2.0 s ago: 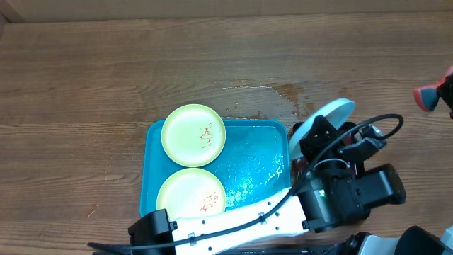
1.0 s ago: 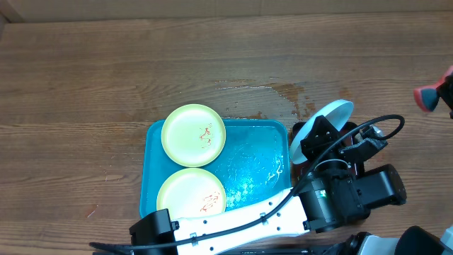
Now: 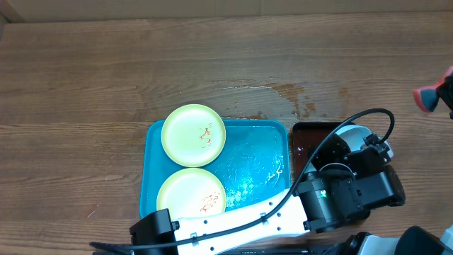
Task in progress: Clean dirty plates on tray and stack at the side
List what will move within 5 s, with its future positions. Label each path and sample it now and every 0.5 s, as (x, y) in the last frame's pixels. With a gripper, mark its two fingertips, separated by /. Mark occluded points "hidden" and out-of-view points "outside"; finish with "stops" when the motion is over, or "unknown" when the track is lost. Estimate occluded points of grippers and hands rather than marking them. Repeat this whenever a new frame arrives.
light blue plate: (341, 153) (319, 130) (319, 131) (320, 135) (327, 144) (322, 138) (314, 127) (310, 120) (247, 94) (161, 84) (131, 92)
red sponge with dark scouring pad: (433, 91) (433, 91) (433, 91) (433, 91) (432, 91) (432, 91) (431, 92) (406, 97) (364, 113) (344, 128) (340, 135)
robot's left gripper: (332, 134)/(332, 134) (316, 116)/(317, 116) (330, 133)/(330, 133) (316, 121)/(316, 121) (310, 114)/(310, 114) (333, 143)/(333, 143) (298, 103)/(298, 103) (310, 114)/(310, 115) (217, 65)/(217, 65) (86, 72)/(87, 72) (78, 91)/(85, 85)
robot's right gripper: (440, 91)/(440, 91) (440, 90)/(440, 90) (440, 90)/(440, 90) (439, 90)/(439, 90) (439, 90)/(439, 90) (439, 90)/(439, 90) (438, 90)/(438, 90) (411, 96)/(411, 96) (358, 112)/(358, 112) (346, 127)/(346, 127) (348, 129)/(349, 129)

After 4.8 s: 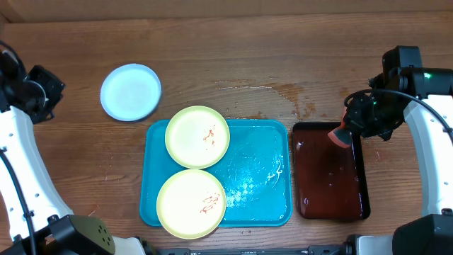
light blue plate: (131, 92) (131, 93) (132, 93) (132, 93) (133, 92) (126, 103) (104, 116) (95, 122) stops
red sponge with dark scouring pad: (344, 129) (336, 142) (331, 149) stops
robot's left gripper: (59, 91)/(59, 90) (100, 116)/(122, 97) (103, 128)/(125, 108) (107, 124)/(127, 106) (117, 122)/(128, 111) (117, 123)/(117, 123) (83, 149)/(83, 149) (77, 163)/(92, 141) (54, 147)/(69, 121) (87, 102)/(115, 87) (140, 107)/(157, 104)
robot's right gripper: (347, 128)/(347, 128) (344, 127)/(357, 134) (344, 128)/(359, 136) (340, 143)/(356, 151) (340, 150)/(354, 157) (340, 150)/(354, 157) (339, 150)/(354, 156) (337, 148)/(357, 157) (335, 146)/(358, 156) (328, 149)/(345, 159) (323, 152)/(340, 163)

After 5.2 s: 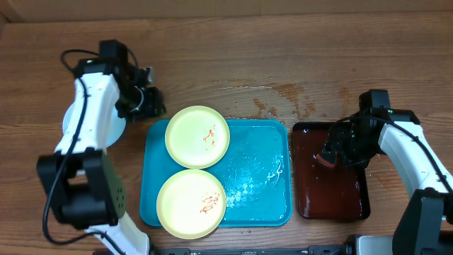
yellow plate: (197, 137) (197, 137) (197, 137) (198, 137) (199, 138) (204, 139) (206, 140) (207, 140) stops
red sponge with dark scouring pad: (330, 149) (330, 149) (330, 149) (330, 149) (330, 149) (330, 149) (329, 149) (328, 151) (327, 155) (330, 159) (333, 167)
robot's left gripper: (152, 116)/(168, 114) (177, 135)/(189, 136) (164, 135)/(179, 136) (154, 134)/(173, 136) (170, 139)/(172, 139) (173, 138)/(173, 138) (175, 137)/(176, 137) stops
robot's right gripper: (322, 152)/(340, 163) (322, 152)/(341, 164) (321, 152)/(342, 165) (320, 152)/(342, 165) (321, 154)/(340, 165) (322, 150)/(337, 159) (321, 142)/(340, 153) (330, 149)/(330, 149) (328, 157)/(328, 157) (332, 154)/(332, 154) (334, 172)/(334, 172)

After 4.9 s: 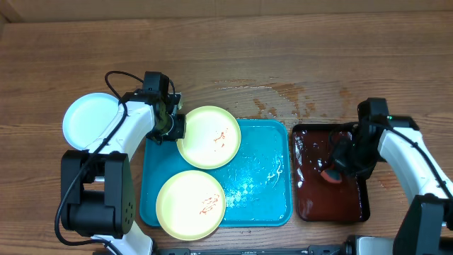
yellow plate: (209, 137) (208, 137) (210, 141) (224, 150) (241, 158) (244, 156) (250, 156) (255, 157) stops
red sponge with dark scouring pad: (334, 166) (327, 171) (332, 145) (299, 141) (272, 153) (267, 160) (266, 162) (261, 158) (263, 157) (273, 153) (266, 156)
robot's left gripper: (178, 135)/(178, 135) (177, 135)/(177, 135) (179, 138)/(179, 138) (195, 142)/(195, 142) (214, 143)/(214, 143) (216, 141)/(216, 141) (223, 143)/(223, 143) (230, 143)/(230, 143) stops
robot's right gripper: (336, 170)/(336, 170) (328, 173)/(329, 173) (336, 145)/(336, 145) (297, 143)/(297, 143) (270, 152)/(270, 152) (268, 164)/(268, 164) (267, 166)/(267, 166) (267, 168)/(267, 168) (256, 151)/(256, 151) (282, 158)/(282, 158) (258, 159)/(258, 159)

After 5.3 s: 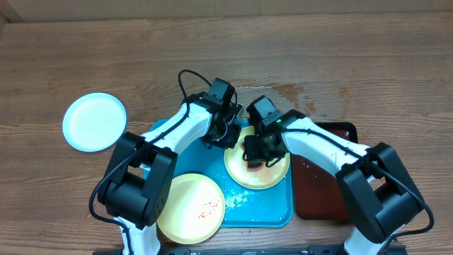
yellow plate: (257, 157) (258, 157) (258, 157) (258, 157) (258, 157) (258, 157) (258, 157) (258, 157) (265, 136) (283, 125) (306, 132)
red sponge with dark scouring pad: (253, 155) (276, 146) (261, 160) (251, 164) (266, 153) (262, 155) (269, 146) (297, 130) (336, 120) (363, 110) (380, 96)
robot's left gripper: (231, 143)/(231, 143) (232, 144)/(232, 144) (232, 144)/(232, 144) (231, 143)/(232, 143) (231, 144)/(231, 144) (231, 144)/(231, 144) (231, 144)/(231, 144) (231, 144)/(231, 144) (232, 118)/(232, 118) (256, 117)/(256, 117) (277, 108)/(277, 108)
robot's right gripper: (254, 156)/(254, 156) (281, 150)/(281, 150) (260, 174)/(261, 173) (246, 163)/(246, 163) (269, 153)/(270, 153) (270, 157)/(270, 157) (264, 150)/(264, 150) (292, 122)/(292, 122) (345, 118)/(345, 119) (368, 113)/(368, 113) (393, 87)/(393, 87)

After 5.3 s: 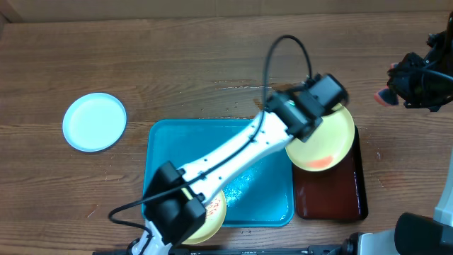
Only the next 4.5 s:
yellow plate: (319, 136) (317, 137) (326, 138) (326, 133) (328, 129) (330, 125) (330, 125) (330, 124) (332, 124) (334, 124)
robot's left gripper: (294, 114)/(294, 114) (288, 110)/(288, 110) (318, 121)/(318, 121) (314, 115)/(314, 115) (319, 111)/(319, 111) (318, 109)/(318, 109) (318, 109)/(318, 109) (319, 109)/(319, 109) (323, 108)/(323, 108) (321, 105)/(321, 105)

